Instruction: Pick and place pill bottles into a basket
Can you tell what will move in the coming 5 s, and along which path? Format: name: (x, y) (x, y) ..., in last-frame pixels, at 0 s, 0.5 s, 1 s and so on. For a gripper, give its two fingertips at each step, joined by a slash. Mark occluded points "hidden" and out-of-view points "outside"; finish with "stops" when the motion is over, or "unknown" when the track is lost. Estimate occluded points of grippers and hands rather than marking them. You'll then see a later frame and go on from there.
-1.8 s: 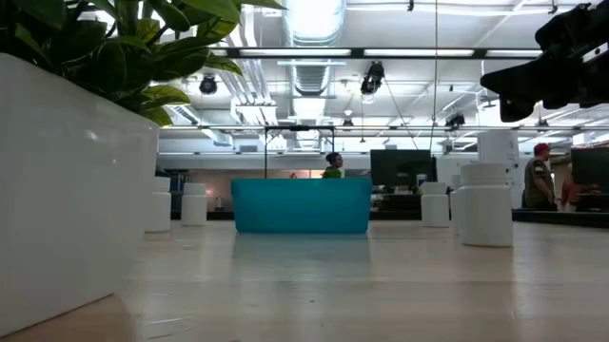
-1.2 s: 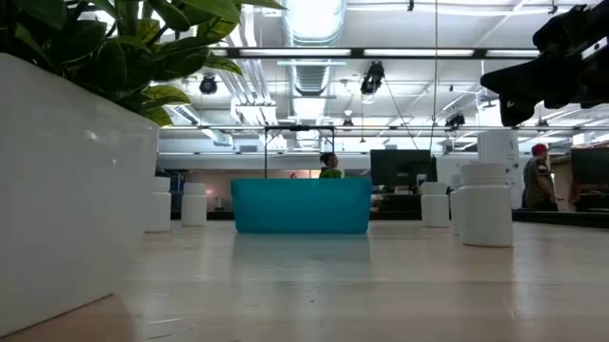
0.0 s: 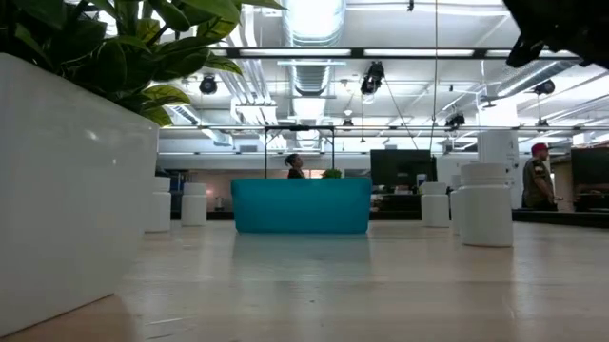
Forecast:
robot's right gripper: outside outside outside (439, 15)/(439, 15) (445, 39)/(444, 39) (458, 68)/(444, 74) (468, 84)/(442, 94) (487, 130)/(458, 139) (481, 153)/(452, 158) (479, 177)/(450, 181) (490, 215)/(460, 217)

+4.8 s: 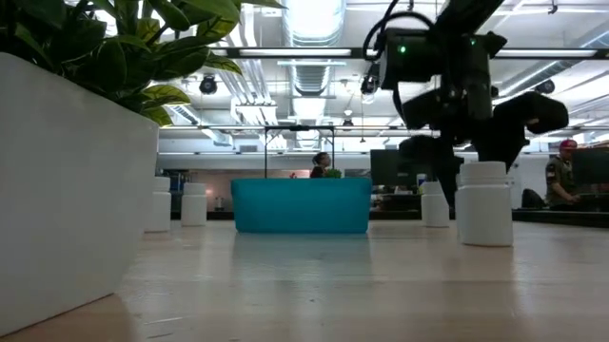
white pill bottle: (475, 206) (476, 206) (477, 206) (458, 180) (413, 140) (368, 121) (346, 146) (329, 166) hidden hidden hidden
robot's right gripper: (486, 205)/(456, 208) (486, 212)/(459, 214) (487, 212)/(463, 214) (469, 190)/(447, 193) (415, 143)/(398, 146) (366, 131)/(360, 135) (325, 137)/(328, 139) (327, 163)/(329, 164) (339, 195)/(340, 194) (339, 206)/(340, 205) (339, 207)/(340, 206)

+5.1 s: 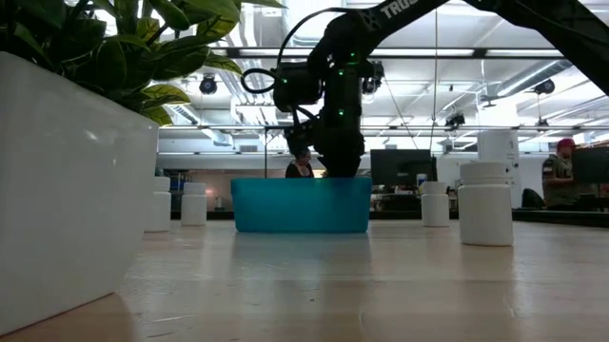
robot's right gripper: (339, 207)/(340, 206) (344, 207)/(345, 206) (344, 207)/(344, 206) (343, 198)/(342, 198) (331, 172)/(332, 174) (319, 149)/(318, 155) (327, 131)/(322, 141) (357, 115)/(345, 128) (403, 95)/(382, 110) (423, 84)/(394, 99) (476, 97)/(432, 110)

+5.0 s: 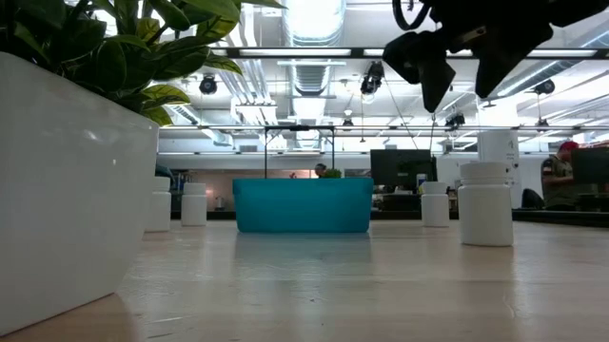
white pill bottle: (485, 205) (485, 205) (485, 205) (485, 205) (485, 205) (485, 205) (468, 189) (439, 161) (410, 134) (380, 112) (357, 104)
robot's right gripper: (476, 97)/(432, 110) (481, 108)/(435, 118) (501, 146)/(451, 151) (501, 158)/(451, 162) (506, 195)/(455, 195) (504, 198)/(457, 198) (496, 198)/(461, 198) (466, 165)/(441, 168) (409, 113)/(389, 117) (376, 96)/(363, 100) (351, 89)/(342, 94)

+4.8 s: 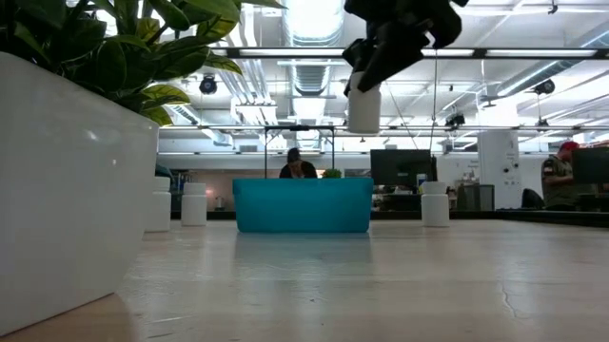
white pill bottle: (364, 104) (348, 105) (347, 130) (346, 155) (348, 182) (353, 194) hidden hidden hidden hidden hidden
robot's right gripper: (360, 90)/(349, 95) (343, 93)/(335, 97) (341, 122)/(336, 124) (338, 145)/(333, 146) (339, 171)/(334, 171) (343, 182)/(337, 182) (347, 185)/(340, 184) (342, 179)/(336, 178) (341, 159)/(334, 160) (367, 120)/(358, 123) (421, 121)/(408, 124)

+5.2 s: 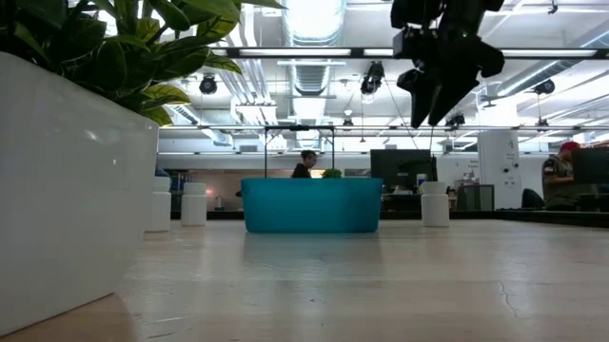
white pill bottle: (435, 204) (435, 204) (435, 204) (434, 204) (434, 204) (434, 204) (434, 204) (434, 202) (432, 193) (431, 183) (426, 152)
robot's right gripper: (431, 125)/(415, 128) (431, 143)/(416, 145) (439, 162)/(422, 165) (440, 180)/(424, 182) (438, 184)/(423, 185) (436, 190)/(421, 191) (442, 209)/(427, 209) (438, 210)/(424, 210) (437, 210)/(427, 210) (434, 188)/(424, 188) (423, 146)/(415, 148)

